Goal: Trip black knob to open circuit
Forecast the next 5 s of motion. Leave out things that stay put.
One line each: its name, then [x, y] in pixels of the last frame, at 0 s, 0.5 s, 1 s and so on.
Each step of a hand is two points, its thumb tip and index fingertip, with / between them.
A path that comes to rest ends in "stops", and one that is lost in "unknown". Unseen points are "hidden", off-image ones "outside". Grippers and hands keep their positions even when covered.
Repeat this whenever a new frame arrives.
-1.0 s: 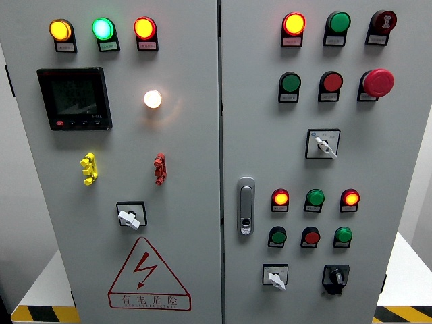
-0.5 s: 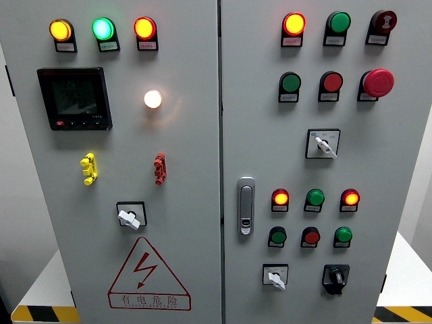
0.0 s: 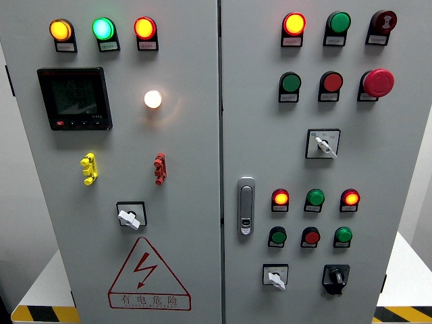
right robot hand: outside outside outside outside outside outside [367, 323]/[372, 317] [353, 323]/[358, 307] [347, 321]/[352, 298] [343, 315]/[348, 294] [339, 315]/[344, 294]

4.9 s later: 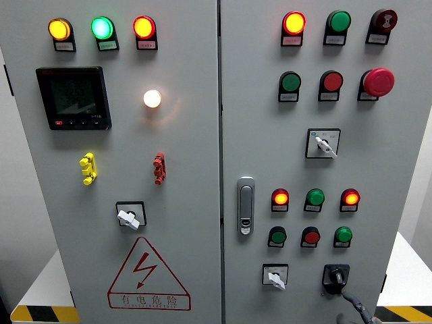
right robot hand: [340, 317]/[345, 295] [335, 311]/[342, 289] [334, 313]/[340, 291] [331, 313]/[338, 290] [329, 313]/[336, 290] [327, 313]/[333, 290] [325, 313]/[332, 290] [326, 313]/[332, 291] [332, 313]/[336, 291] [344, 313]/[347, 292] [354, 319]/[358, 298]

